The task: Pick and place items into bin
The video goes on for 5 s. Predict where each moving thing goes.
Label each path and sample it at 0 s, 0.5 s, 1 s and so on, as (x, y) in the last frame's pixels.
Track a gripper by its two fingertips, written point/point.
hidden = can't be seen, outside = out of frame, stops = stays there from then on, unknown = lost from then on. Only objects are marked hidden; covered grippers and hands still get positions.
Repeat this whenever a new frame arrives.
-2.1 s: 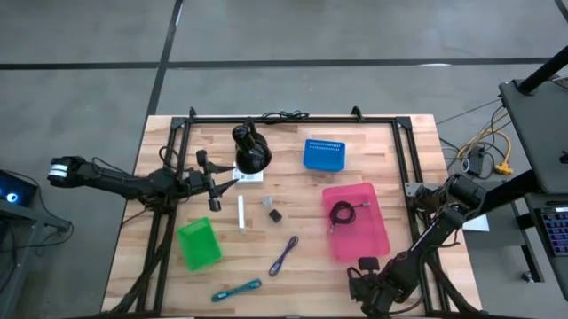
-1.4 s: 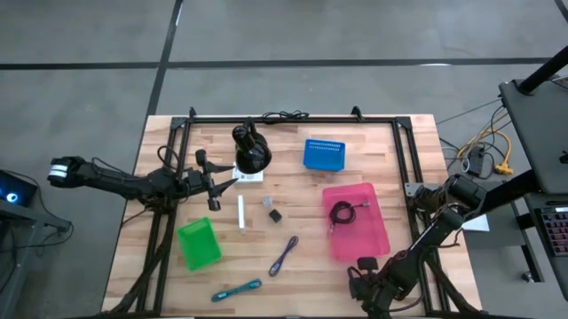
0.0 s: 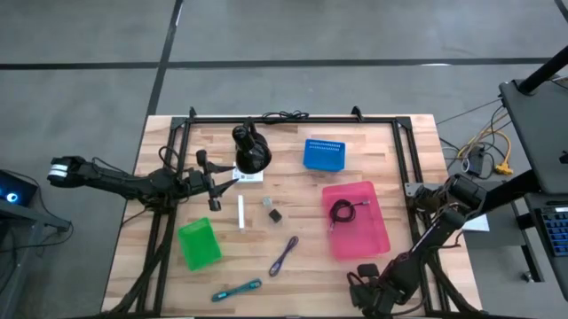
robot's right gripper: (365, 306)/(365, 306) (368, 302)/(368, 302) (361, 293)/(361, 293) (355, 281)/(355, 281) (352, 264)/(352, 264) (344, 251)/(344, 251) (341, 229)/(341, 229) (339, 210)/(339, 210) (342, 204)/(342, 204) stops

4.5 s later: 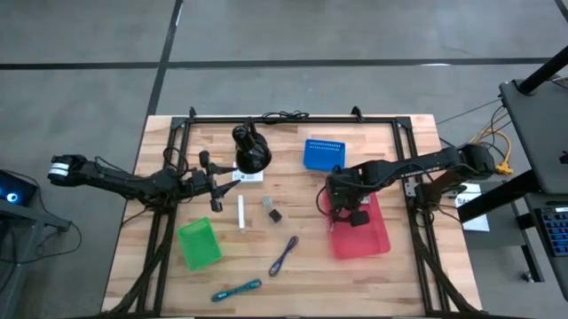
robot's right gripper: (342, 204)/(342, 204) (342, 202)/(342, 202) (341, 200)/(341, 200) (344, 201)/(344, 201) (342, 201)/(342, 201) (342, 199)/(341, 198) (339, 198)/(339, 194) (322, 197)/(321, 195) (317, 194)/(317, 191) (337, 185)/(337, 182) (340, 185)/(340, 182)

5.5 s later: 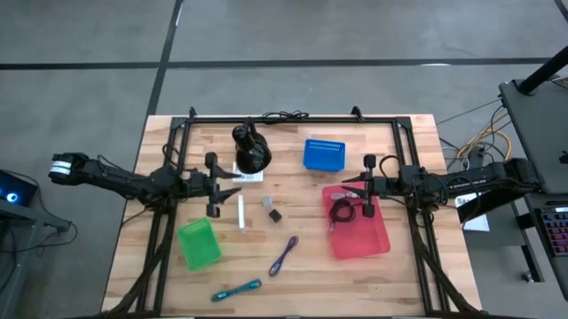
robot's left gripper: (241, 177)/(241, 188) (259, 186)/(257, 197) (275, 209)/(275, 220) (276, 233)/(275, 244) (275, 237)/(275, 249) (278, 241)/(279, 251) (280, 259)/(282, 268) (268, 268)/(272, 275) (255, 267)/(261, 273) (244, 282)/(251, 288) (246, 292)/(252, 300)
robot's right gripper: (340, 185)/(340, 183) (340, 179)/(340, 176) (340, 176)/(340, 173) (340, 175)/(341, 172) (339, 176)/(339, 173) (339, 185)/(339, 183) (339, 188)/(339, 186) (338, 193)/(337, 191) (331, 193)/(331, 190) (324, 195)/(324, 192) (322, 196)/(322, 193)

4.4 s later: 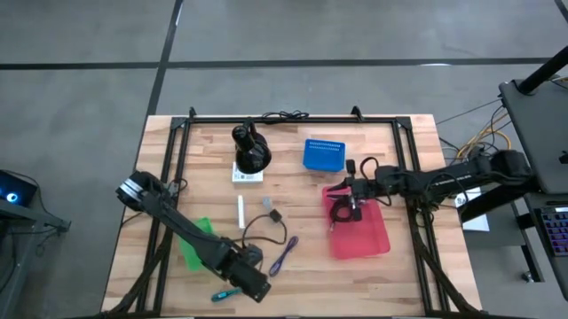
teal toothbrush: (237, 290) (237, 290) (237, 290) (237, 290) (237, 290) (237, 290) (237, 290) (236, 290) (238, 290) (240, 290) (253, 280)
robot's left gripper: (246, 282)/(253, 289) (248, 290)/(254, 298) (237, 290)/(242, 299) (235, 287)/(240, 296) (234, 289)/(238, 299) (234, 287)/(237, 297) (235, 288)/(238, 297) (235, 288)/(237, 294) (235, 289)/(236, 290) (237, 294)/(237, 295) (264, 274)/(264, 275)

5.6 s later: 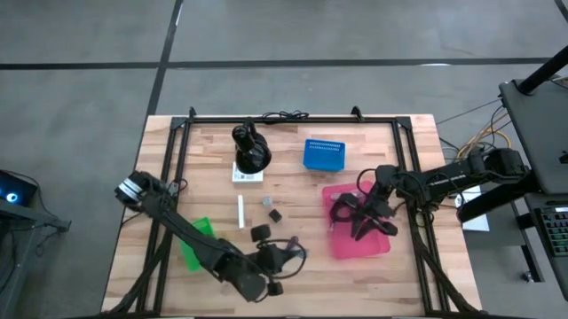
teal toothbrush: (278, 259) (294, 241) (295, 241) (294, 237) (294, 235) (295, 233) (296, 232) (300, 232) (311, 230) (341, 212) (350, 202)
robot's left gripper: (294, 251)/(295, 252) (302, 239)/(302, 240) (302, 238)/(302, 239) (301, 234)/(302, 235) (302, 232)/(302, 233) (303, 227)/(303, 227) (303, 227)/(303, 229) (303, 227)/(304, 229) stops
robot's right gripper: (354, 241)/(352, 239) (345, 248)/(342, 246) (316, 247)/(308, 236) (312, 248)/(302, 233) (310, 247)/(302, 234) (309, 244)/(302, 235) (306, 241)/(304, 238) (306, 239)/(305, 239) (314, 237)/(313, 237) (334, 218)/(334, 217) (339, 194)/(339, 194)

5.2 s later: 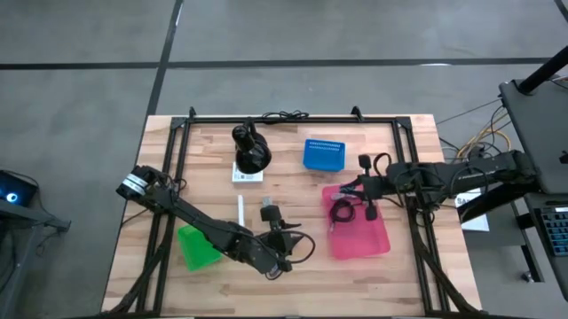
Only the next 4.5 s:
teal toothbrush: (354, 198) (359, 205) (363, 212) (367, 220) (367, 224) (356, 227) stops
robot's right gripper: (339, 190)/(339, 190) (345, 193)/(345, 192) (348, 206)/(348, 206) (353, 212)/(353, 212) (354, 215)/(354, 214) (353, 216)/(354, 212) (352, 215)/(352, 210) (343, 206)/(342, 200) (343, 216)/(341, 209) (346, 217)/(344, 211)

